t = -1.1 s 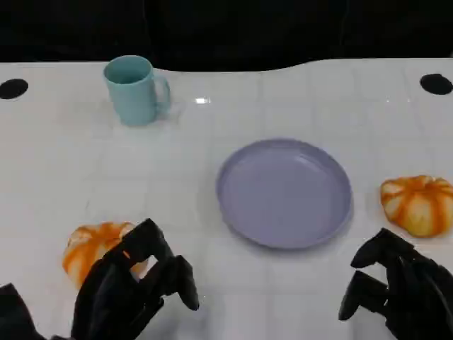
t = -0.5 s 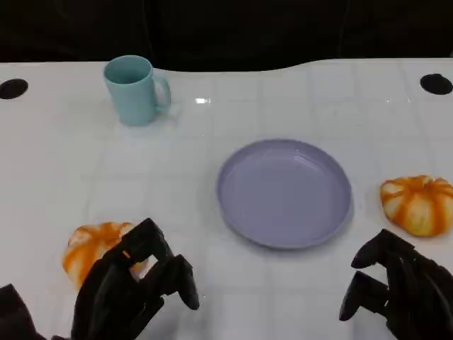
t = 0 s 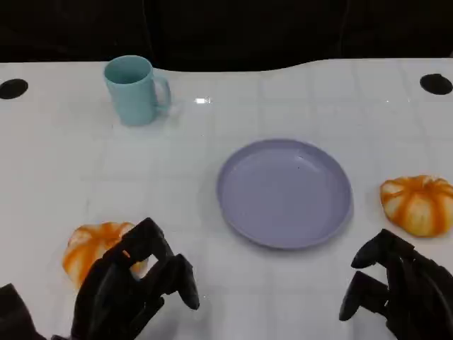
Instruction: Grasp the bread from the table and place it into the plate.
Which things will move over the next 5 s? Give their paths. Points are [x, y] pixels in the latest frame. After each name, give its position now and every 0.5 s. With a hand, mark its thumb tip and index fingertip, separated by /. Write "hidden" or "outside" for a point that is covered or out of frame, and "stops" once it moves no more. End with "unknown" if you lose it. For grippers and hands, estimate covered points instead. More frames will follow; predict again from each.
orange-striped bread roll: [105, 257] [105, 257] [105, 257] [105, 257] [105, 257] [105, 257] [108, 255] [112, 251] [116, 235] [136, 208] [162, 190]
left robot hand: [196, 307]/[174, 267] [193, 283]/[184, 242] [174, 266]/[188, 210] [148, 279]/[169, 206] [122, 291]/[151, 203] [112, 285]/[140, 212] [115, 273]/[142, 215] [120, 265]/[144, 220] [138, 250]/[141, 223] [162, 216]/[157, 197] [182, 194]/[180, 176]

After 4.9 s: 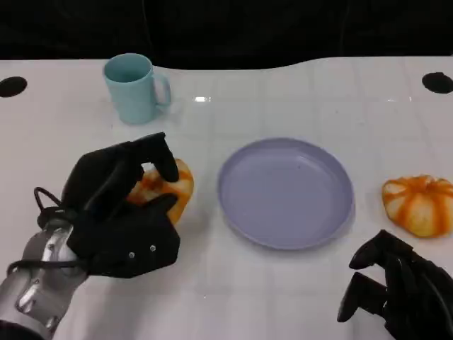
orange-striped bread roll: [155, 194] [190, 175] [224, 156] [254, 152] [271, 156] [288, 188] [286, 199] stops
left robot hand: [176, 198]/[173, 180] [208, 179]/[207, 162] [240, 160]/[241, 144] [272, 164]/[272, 152] [292, 174]/[295, 165] [293, 186]/[306, 143] [295, 181]/[315, 115] [287, 192]/[308, 129] [268, 196]/[289, 154] [244, 244]/[238, 206] [216, 277]/[195, 236]
right robot hand: [340, 320]/[351, 266] [339, 324]/[350, 270] [338, 329]/[348, 274] [335, 331]/[346, 276] [334, 335]/[344, 279] [335, 336]/[345, 280] [333, 334]/[343, 279] [333, 332]/[343, 277] [335, 333]/[346, 277] stops

